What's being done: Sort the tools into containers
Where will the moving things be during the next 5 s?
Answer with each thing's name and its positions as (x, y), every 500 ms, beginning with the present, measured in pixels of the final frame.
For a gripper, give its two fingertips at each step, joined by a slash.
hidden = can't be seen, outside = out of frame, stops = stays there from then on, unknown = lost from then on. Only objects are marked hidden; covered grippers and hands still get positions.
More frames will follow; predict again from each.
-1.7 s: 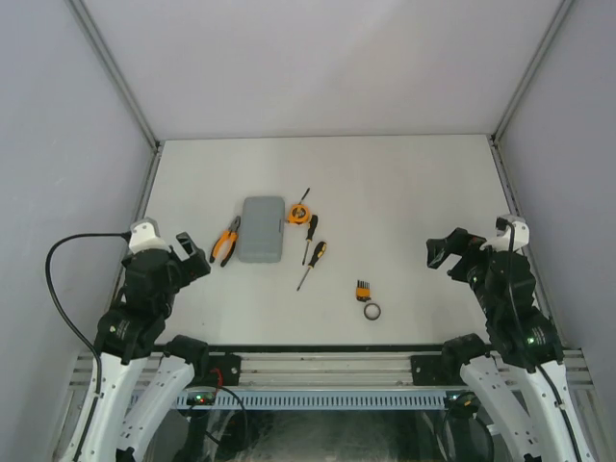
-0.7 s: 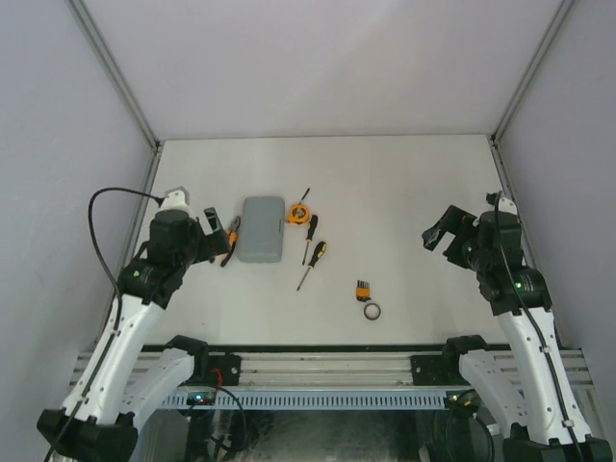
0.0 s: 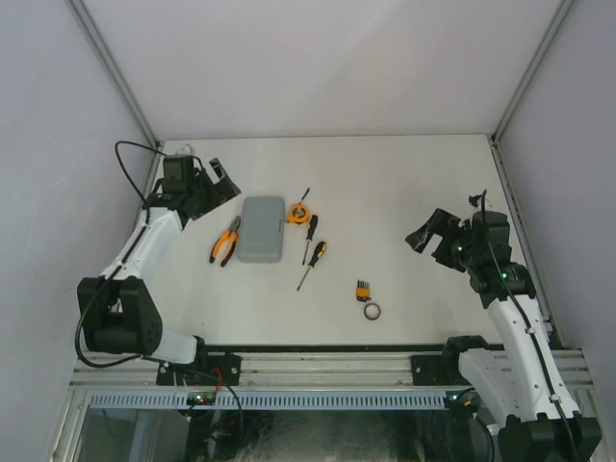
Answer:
grey plastic tool case: (261, 229) (261, 229) (261, 229) (261, 229) (261, 229) (265, 231) (275, 234) (284, 238) stops
left gripper: (216, 160)/(194, 170) (203, 150)/(182, 160) (211, 151)/(191, 162) (234, 161)/(217, 172) (242, 172)/(225, 181) (249, 180)/(233, 188) (257, 194)/(241, 200) (265, 208)/(249, 212) (259, 212)/(245, 219) (255, 212)/(242, 220) (253, 211)/(241, 220)
right gripper: (413, 248)/(434, 257) (416, 246)/(436, 256) (413, 247)/(434, 256) (409, 248)/(430, 257) (403, 252)/(424, 259) (393, 257)/(414, 262) (380, 259)/(401, 263) (366, 262)/(388, 263) (332, 237)/(351, 238) (311, 227)/(328, 229) (297, 225)/(312, 228)

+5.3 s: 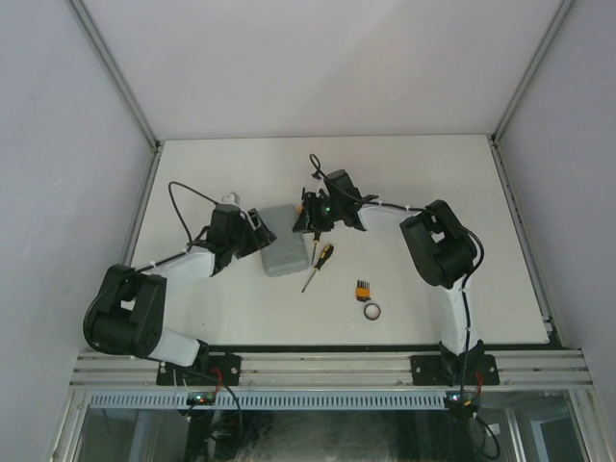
grey plastic tool case: (282, 241) (279, 253) (278, 266) stops
left gripper: (253, 210)/(241, 218) (249, 222)/(236, 231) (244, 235)/(229, 242) (218, 222)/(198, 233) (197, 213)/(173, 227) (195, 216)/(173, 232) (220, 232)/(202, 245) (229, 238)/(219, 245) (228, 241)/(222, 245) (232, 245)/(228, 248) (236, 244)/(231, 247)
right gripper: (294, 231)/(308, 232) (291, 244)/(306, 244) (292, 259)/(307, 259) (308, 246)/(328, 246) (328, 238)/(351, 237) (355, 241)/(377, 242) (346, 249)/(366, 250) (328, 257)/(339, 259) (319, 254)/(326, 258) (308, 252)/(314, 256) (303, 254)/(308, 257)

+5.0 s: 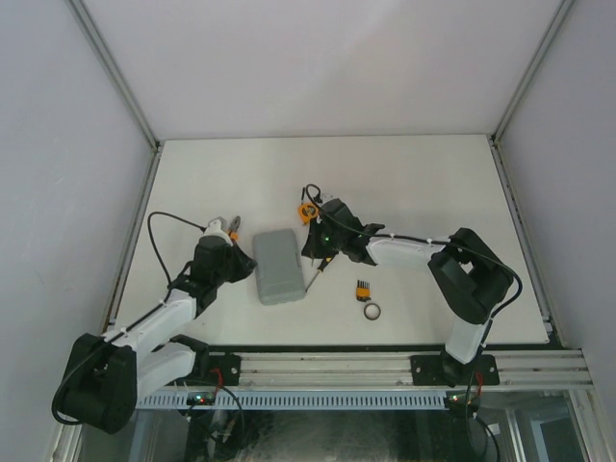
left gripper: (236, 244)/(231, 247) (238, 241)/(233, 245) (241, 240)/(236, 244) (242, 238)/(237, 242) (242, 238)/(237, 242) (242, 238)/(237, 242) (242, 238)/(237, 242) (242, 238)/(237, 242) (241, 237)/(236, 241) (240, 235)/(235, 239) (239, 231)/(234, 235)

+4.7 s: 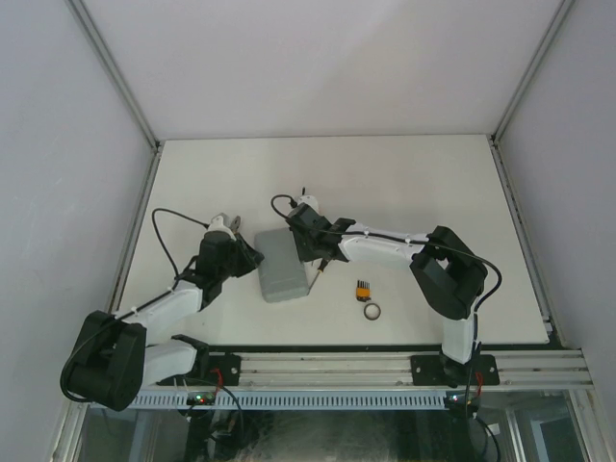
right gripper: (299, 258)/(303, 261) (316, 257)/(319, 259) (320, 254)/(324, 256) (302, 253)/(310, 258) (291, 256)/(302, 260) (290, 257)/(301, 261) (291, 256)/(301, 260) (295, 254)/(306, 257) (297, 253)/(310, 256) (306, 248)/(320, 252) (305, 253)/(317, 256)

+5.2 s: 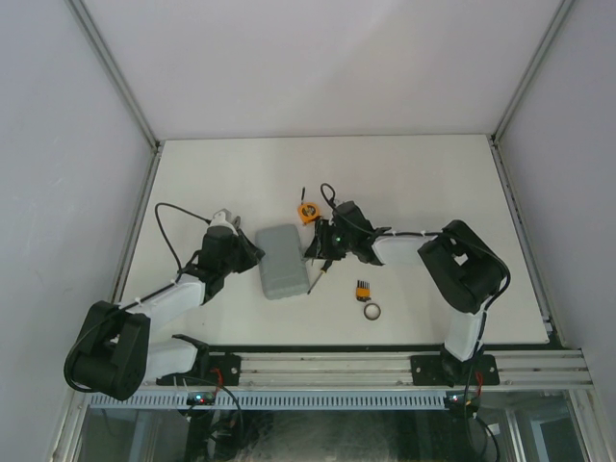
grey plastic tool case: (283, 262) (283, 262) (282, 265) (291, 260) (299, 258) (300, 258) (287, 266) (285, 266) (276, 271) stops
left gripper: (240, 229)/(235, 233) (240, 229)/(235, 233) (237, 233)/(230, 238) (231, 233)/(221, 240) (229, 230)/(216, 237) (227, 228)/(214, 236) (226, 226)/(213, 234) (232, 230)/(219, 238) (234, 240)/(223, 247) (236, 250)/(225, 257) (236, 251)/(225, 258)
right gripper: (304, 256)/(316, 258) (303, 255)/(309, 257) (302, 256)/(306, 257) (306, 246)/(310, 248) (307, 241)/(311, 243) (306, 241)/(310, 243) (308, 239)/(312, 241) (311, 239)/(315, 241) (309, 249)/(316, 251) (308, 253)/(320, 256) (316, 250)/(329, 254)

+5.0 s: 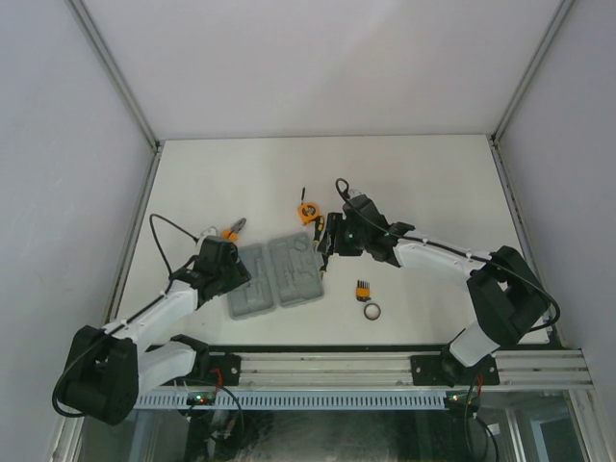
right gripper: (316, 250)/(329, 254) (319, 252)/(332, 256) (322, 255)/(336, 259) (326, 246)/(346, 251) (330, 245)/(349, 251) (334, 243)/(353, 249) stops

